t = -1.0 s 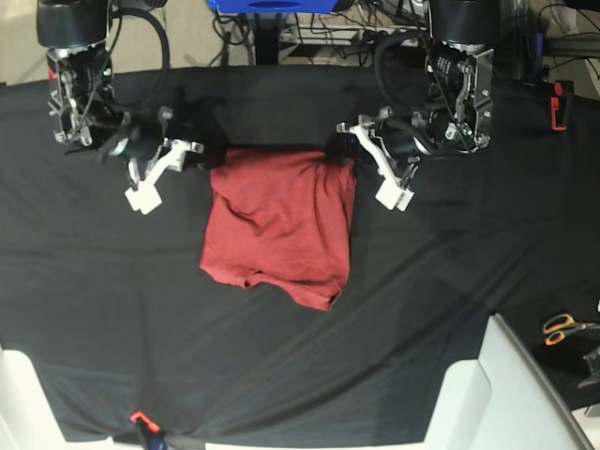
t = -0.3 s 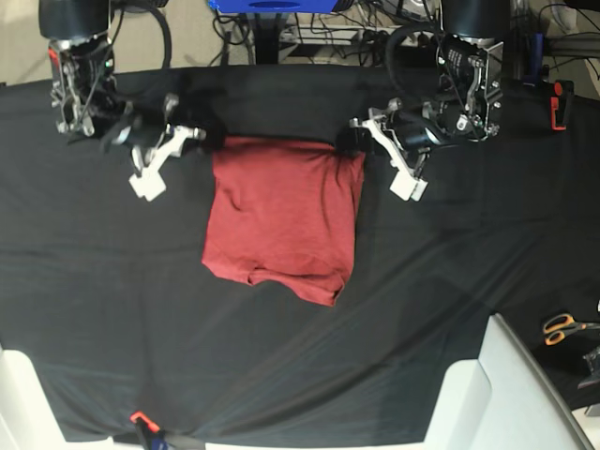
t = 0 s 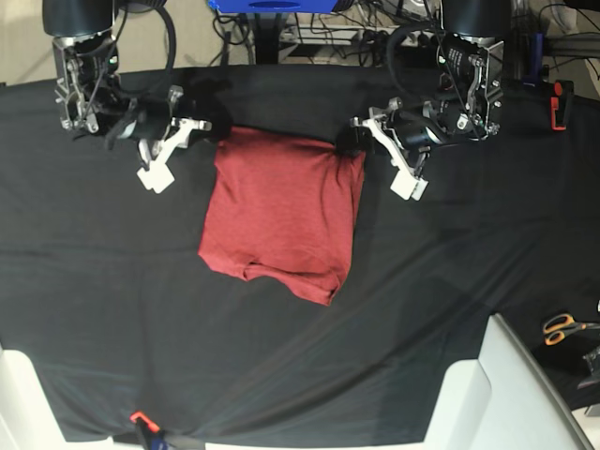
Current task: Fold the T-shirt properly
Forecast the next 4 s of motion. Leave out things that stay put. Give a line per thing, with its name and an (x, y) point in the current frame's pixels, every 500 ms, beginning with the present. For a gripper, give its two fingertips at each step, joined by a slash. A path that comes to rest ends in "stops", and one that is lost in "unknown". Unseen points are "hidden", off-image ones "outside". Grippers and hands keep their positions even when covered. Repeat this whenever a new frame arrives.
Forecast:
red T-shirt: (282, 212) (291, 209) (295, 202) stops
robot's left gripper: (350, 148)/(347, 147) (357, 144)/(354, 143) (385, 143)/(356, 136) (425, 112)/(424, 112) (439, 52)/(439, 52) outside (370, 18)/(370, 18) (384, 25)/(384, 25) outside
robot's right gripper: (223, 140)/(223, 140) (231, 146)/(216, 142) (210, 156)/(192, 154) (151, 142)/(149, 143) (87, 68)/(86, 68) outside (146, 8)/(145, 8) (163, 21)/(163, 21) outside

